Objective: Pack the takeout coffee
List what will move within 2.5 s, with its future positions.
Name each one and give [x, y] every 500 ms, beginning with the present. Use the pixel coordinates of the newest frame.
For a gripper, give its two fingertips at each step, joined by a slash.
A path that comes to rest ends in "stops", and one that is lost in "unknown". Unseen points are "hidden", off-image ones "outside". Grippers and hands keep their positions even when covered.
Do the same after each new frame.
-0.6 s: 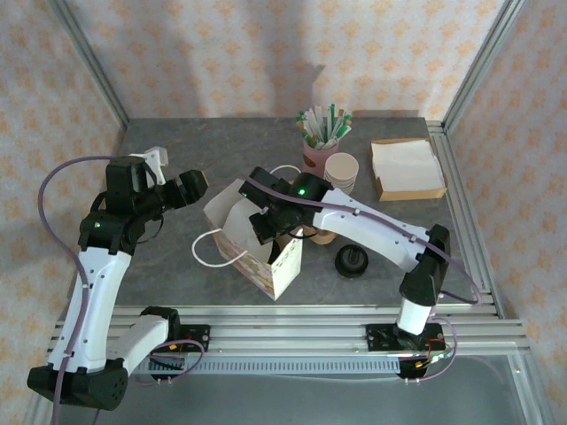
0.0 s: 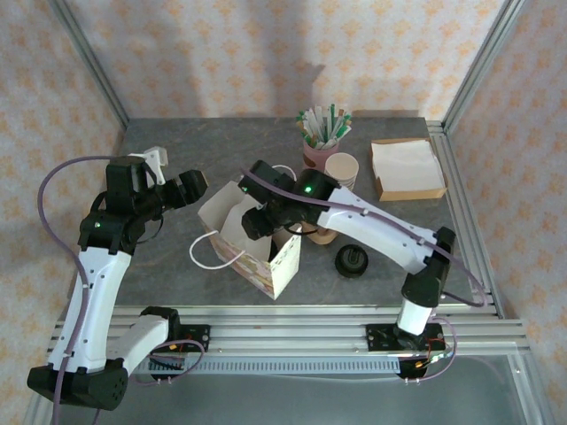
robot's left gripper: [177, 187]/[202, 179] [171, 185]/[197, 176] [133, 190]/[166, 171] [139, 202]/[170, 187] [151, 210]/[182, 200] [163, 205]/[193, 199]
robot's right gripper: [252, 228]/[266, 220] [259, 198]/[282, 190] [383, 150]/[424, 162] [407, 195]/[438, 209] [396, 196]/[425, 208] [393, 193]/[422, 204]

